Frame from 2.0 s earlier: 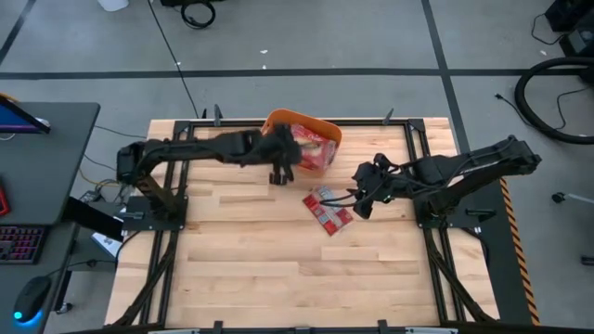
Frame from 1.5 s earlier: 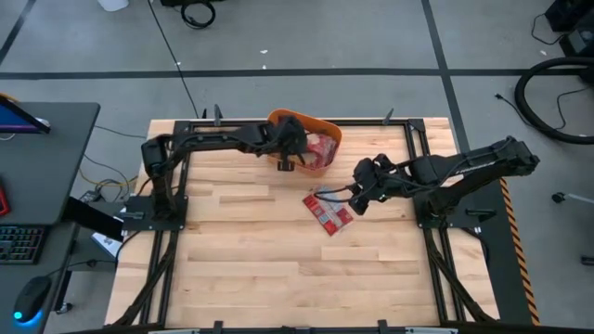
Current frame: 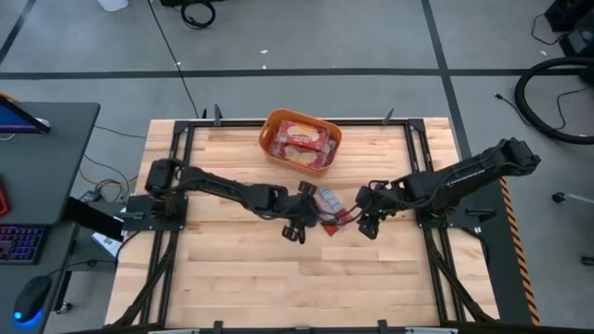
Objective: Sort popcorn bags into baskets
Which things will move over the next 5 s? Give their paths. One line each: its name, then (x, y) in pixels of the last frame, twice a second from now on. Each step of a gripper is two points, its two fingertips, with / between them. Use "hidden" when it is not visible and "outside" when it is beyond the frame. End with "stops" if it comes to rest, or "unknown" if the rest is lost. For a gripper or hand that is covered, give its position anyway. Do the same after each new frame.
red and white popcorn bag: (328, 210) (328, 210) (328, 208) (329, 206) (321, 183) (313, 150) (306, 134) (302, 133) stops
robot's left gripper: (316, 206)/(312, 217) (313, 202)/(309, 211) (310, 202)/(308, 206) (313, 201)/(313, 201) (312, 182)/(312, 182) (302, 140)/(302, 140) (286, 126)/(286, 126) (282, 134)/(283, 140) (276, 147)/(276, 149) (272, 157)/(272, 157) (275, 169)/(275, 170)
robot's right gripper: (356, 222)/(360, 213) (360, 219)/(365, 211) (359, 217)/(365, 209) (359, 213)/(364, 205) (357, 205)/(363, 197) (353, 201)/(359, 194) (352, 198)/(358, 191) (351, 193)/(357, 186) (362, 188)/(367, 182) (380, 173)/(382, 167) (391, 165)/(393, 159)

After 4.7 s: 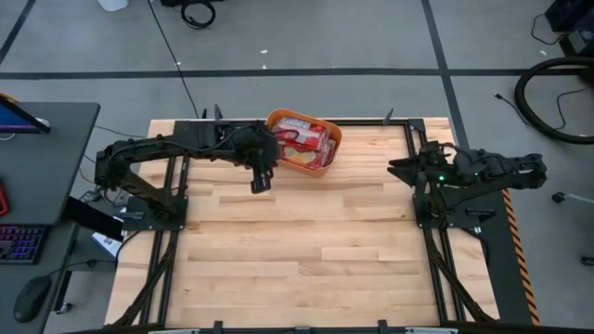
robot's left gripper: (277, 164)/(277, 165) (271, 175)/(271, 176) (246, 174)/(246, 175) (232, 169)/(232, 170) (232, 174)/(232, 174) (233, 176)/(233, 177) stops
robot's right gripper: (386, 169)/(387, 163) (390, 167)/(390, 161) (379, 179)/(377, 175) (375, 181)/(373, 177) (372, 178)/(371, 176) (375, 162)/(376, 161) (370, 172)/(375, 162) stops

